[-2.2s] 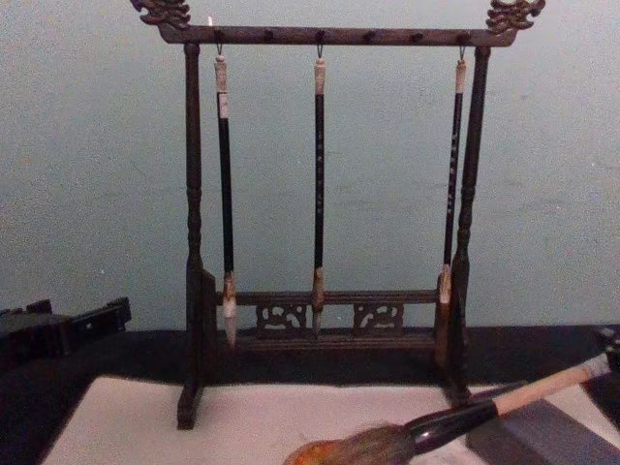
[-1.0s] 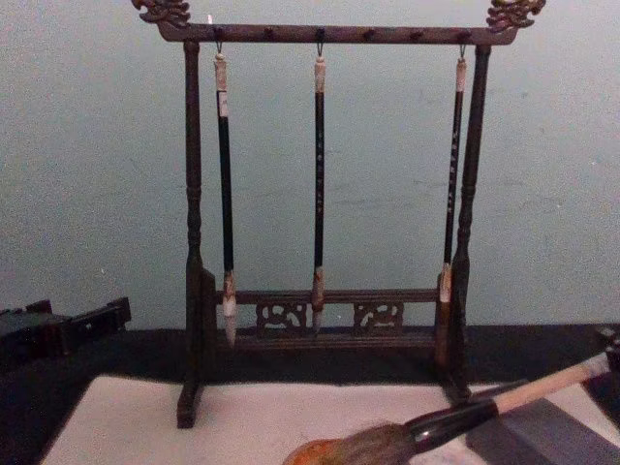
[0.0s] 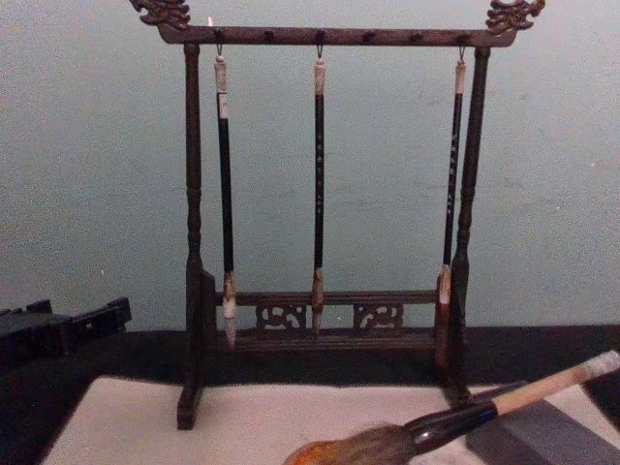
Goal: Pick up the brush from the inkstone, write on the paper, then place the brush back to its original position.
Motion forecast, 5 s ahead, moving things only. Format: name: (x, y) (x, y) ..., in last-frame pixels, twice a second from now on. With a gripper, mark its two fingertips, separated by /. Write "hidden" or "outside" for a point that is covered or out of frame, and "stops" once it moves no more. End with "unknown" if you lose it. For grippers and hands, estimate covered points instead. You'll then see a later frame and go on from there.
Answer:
right gripper: outside outside outside (618, 381)/(601, 345) (618, 387)/(586, 336) (606, 395)/(580, 334) (589, 401)/(576, 336) (588, 397)/(576, 339) (587, 393)/(576, 342) (586, 378)/(582, 354) (585, 358)/(591, 370)

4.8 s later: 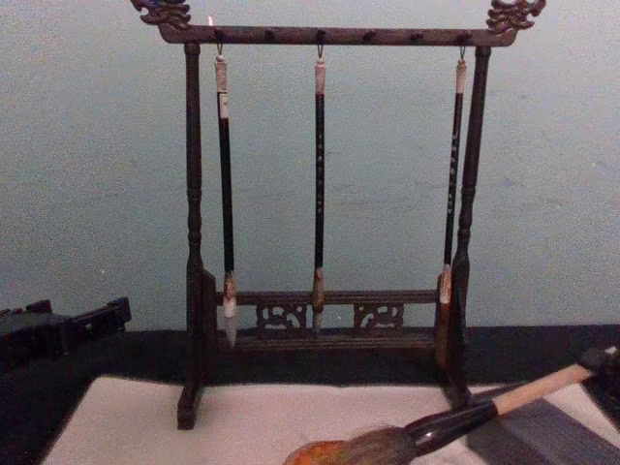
large calligraphy brush with wooden handle: (457, 423) (457, 423) (457, 423) (460, 416) (456, 385) (428, 368) (401, 380) (337, 412) (320, 461) (368, 462) (443, 447)
right gripper: (585, 358)/(591, 370) (585, 358)/(591, 370) (585, 358)/(591, 370) (589, 347)/(595, 359) (586, 294)/(593, 309) (553, 244)/(563, 261) (502, 227)/(513, 236) (425, 246)/(437, 249) (397, 301)/(409, 304) (449, 317)/(459, 319) (536, 298)/(544, 303)

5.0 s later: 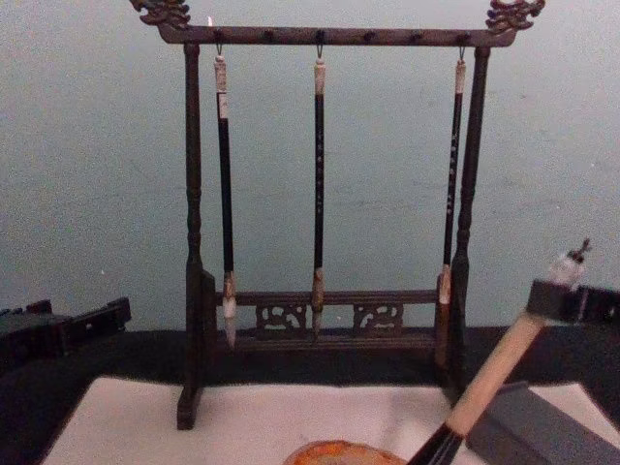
large calligraphy brush with wooden handle: (443, 447) (381, 427) (346, 410) (412, 404) (479, 397) (366, 353) (353, 446) (431, 448) (470, 403) (452, 348) (458, 344)
right gripper: (536, 298)/(544, 303) (473, 276)/(484, 281) (437, 257)/(449, 263) (508, 252)/(518, 260) (578, 248)/(587, 257) (480, 181)/(488, 194) (440, 293)/(450, 297) (521, 308)/(530, 314) (574, 258)/(582, 268) (569, 202)/(578, 216) (573, 214)/(582, 230)

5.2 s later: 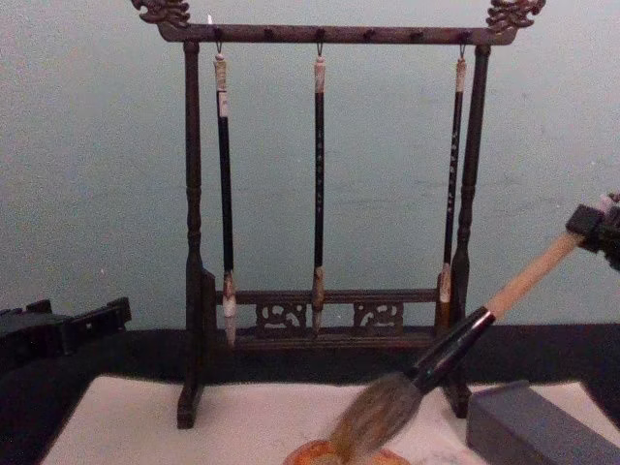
large calligraphy brush with wooden handle: (460, 342) (469, 371) (473, 390) (476, 407) (475, 408) (473, 409) (470, 411) (466, 414) stops
right gripper: (574, 219)/(584, 235) (584, 262)/(593, 279) (587, 291)/(596, 307) (592, 320)/(600, 334) (592, 331)/(600, 345) (593, 342)/(600, 356) (602, 352)/(596, 348) (616, 362)/(590, 328) outside outside (585, 360)/(568, 343)

